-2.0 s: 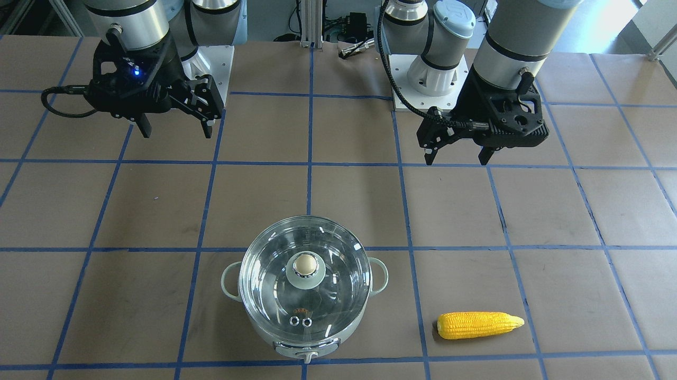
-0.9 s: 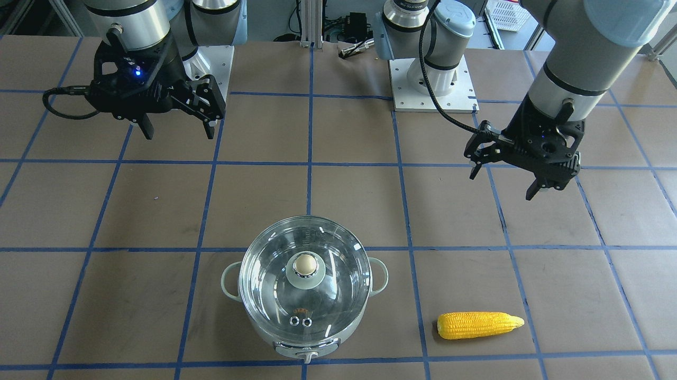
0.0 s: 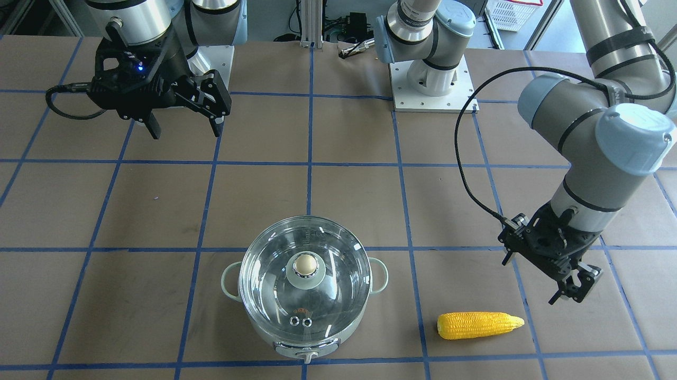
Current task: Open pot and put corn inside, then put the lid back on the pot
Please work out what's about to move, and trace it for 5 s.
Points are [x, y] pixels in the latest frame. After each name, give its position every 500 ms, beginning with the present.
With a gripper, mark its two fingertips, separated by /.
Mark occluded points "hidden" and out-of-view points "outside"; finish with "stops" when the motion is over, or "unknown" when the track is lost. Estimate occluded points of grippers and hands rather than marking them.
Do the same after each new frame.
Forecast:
yellow corn cob: [478, 325] [478, 325] [478, 325] [478, 326] [478, 329] [478, 331] [484, 320] [485, 302] [481, 285] [477, 268] [476, 264]
robot's left gripper: [550, 300]/[507, 265] [526, 324]/[495, 285] [514, 343]/[487, 303] [501, 353]/[477, 312] [492, 352]/[469, 313] [485, 346]/[469, 320] [488, 330]/[475, 311] [513, 289]/[499, 273] [511, 272]/[498, 258] [487, 269]/[474, 255] [482, 270]/[471, 255]
robot's right gripper: [216, 138]/[160, 139] [216, 139]/[160, 140] [218, 127]/[161, 129] [227, 124]/[166, 129] [198, 156]/[131, 157] [189, 179]/[124, 180] [201, 266]/[133, 264] [316, 271]/[258, 269] [335, 273]/[281, 275] [320, 274]/[271, 275] [333, 271]/[285, 272]

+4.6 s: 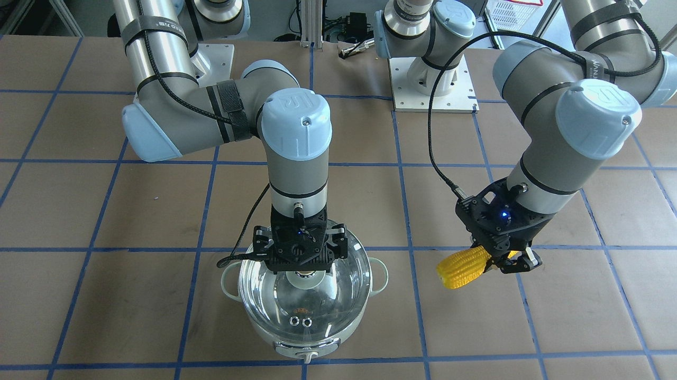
yellow corn cob: [476, 263] [475, 264] [475, 265] [474, 265] [473, 266] [461, 266] [431, 268] [401, 269] [369, 271] [336, 272] [310, 278]
glass pot lid with knob: [305, 275] [305, 275] [305, 275] [305, 275] [305, 275] [295, 267] [267, 244] [239, 222] [205, 205] [169, 189] [140, 174]
robot's left gripper: [484, 269]/[472, 255] [482, 271]/[470, 256] [482, 271]/[470, 257] [481, 271]/[469, 256] [479, 272]/[467, 257] [478, 272]/[466, 257] [473, 273]/[461, 258] [412, 282]/[403, 267] [337, 279]/[332, 264] [309, 284]/[306, 269] [307, 287]/[303, 270]
robot's right gripper: [323, 272]/[276, 273] [330, 272]/[283, 273] [324, 276]/[279, 275] [320, 278]/[285, 277] [318, 279]/[289, 278] [316, 279]/[290, 277] [296, 253]/[267, 251] [255, 218]/[224, 216] [233, 199]/[202, 199] [166, 176]/[134, 176] [147, 168]/[114, 168]

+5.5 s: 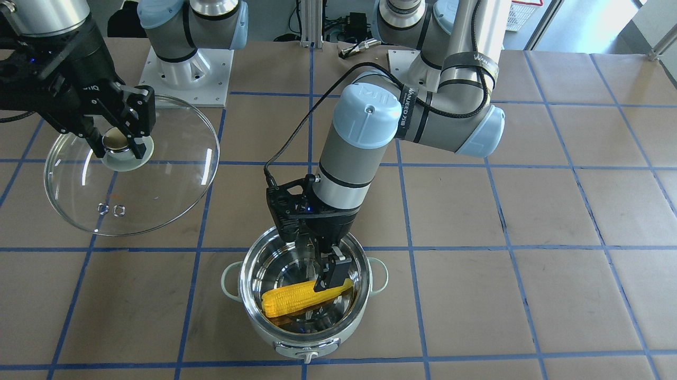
glass pot lid with knob: [132, 166] [152, 203] [211, 233] [278, 260] [287, 266] [296, 272] [304, 277] stops
robot's left gripper: [317, 289]/[300, 249] [345, 247]/[314, 211] [425, 204]/[375, 181] [475, 163]/[420, 154] [489, 150]/[436, 146] [487, 153]/[434, 150] stops
robot's right gripper: [139, 158]/[104, 156] [157, 187]/[122, 187] [214, 251]/[182, 251] [291, 257]/[262, 257] [314, 265]/[286, 265] [317, 273]/[290, 273] [317, 278]/[290, 277] stops

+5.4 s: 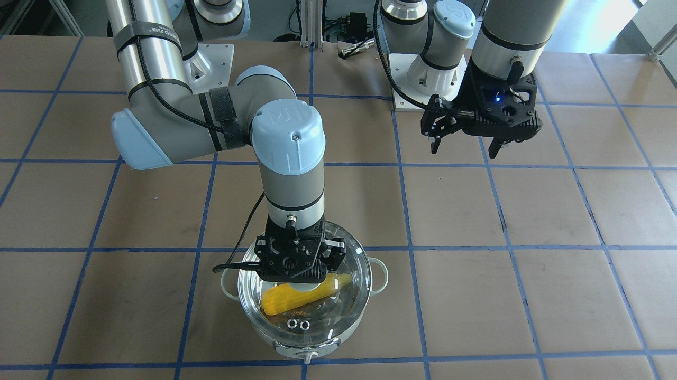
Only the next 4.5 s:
robot's left gripper: [487, 156]/[435, 152] [487, 156]/[435, 153] [487, 156]/[435, 152] [486, 156]/[434, 153] [487, 157]/[434, 153] [486, 157]/[434, 154] [482, 155]/[430, 155] [476, 149]/[424, 150] stops
robot's right gripper: [317, 281]/[291, 280] [316, 279]/[290, 278] [315, 276]/[289, 275] [315, 276]/[288, 275] [305, 248]/[251, 246] [232, 174]/[175, 173] [222, 123]/[168, 122] [222, 116]/[167, 116] stops

